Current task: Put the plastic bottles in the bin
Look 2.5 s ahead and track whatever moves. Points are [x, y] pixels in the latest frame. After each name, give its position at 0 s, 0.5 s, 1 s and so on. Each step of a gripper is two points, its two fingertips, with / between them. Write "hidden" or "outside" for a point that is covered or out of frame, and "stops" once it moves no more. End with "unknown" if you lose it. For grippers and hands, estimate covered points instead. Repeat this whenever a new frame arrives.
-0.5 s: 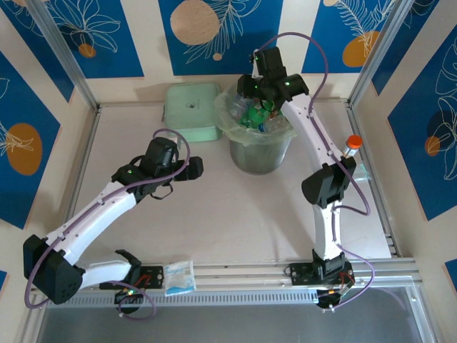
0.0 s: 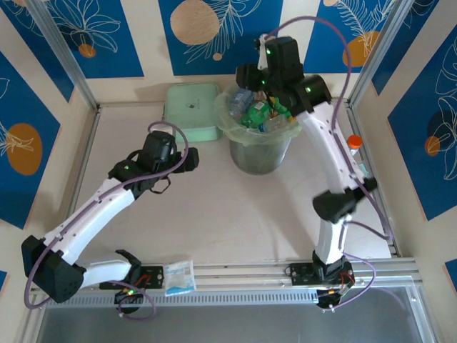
robot's left gripper: [165, 157]/[192, 154] [131, 146]/[159, 141] [121, 162]/[147, 157] [122, 169]/[148, 167] [130, 163]/[155, 162] [131, 162]/[156, 162]
robot's right gripper: [242, 73]/[256, 73] [298, 149]/[324, 152] [314, 193]/[341, 200] [305, 169]/[330, 173] [291, 159]/[313, 159] [290, 160]/[313, 159]

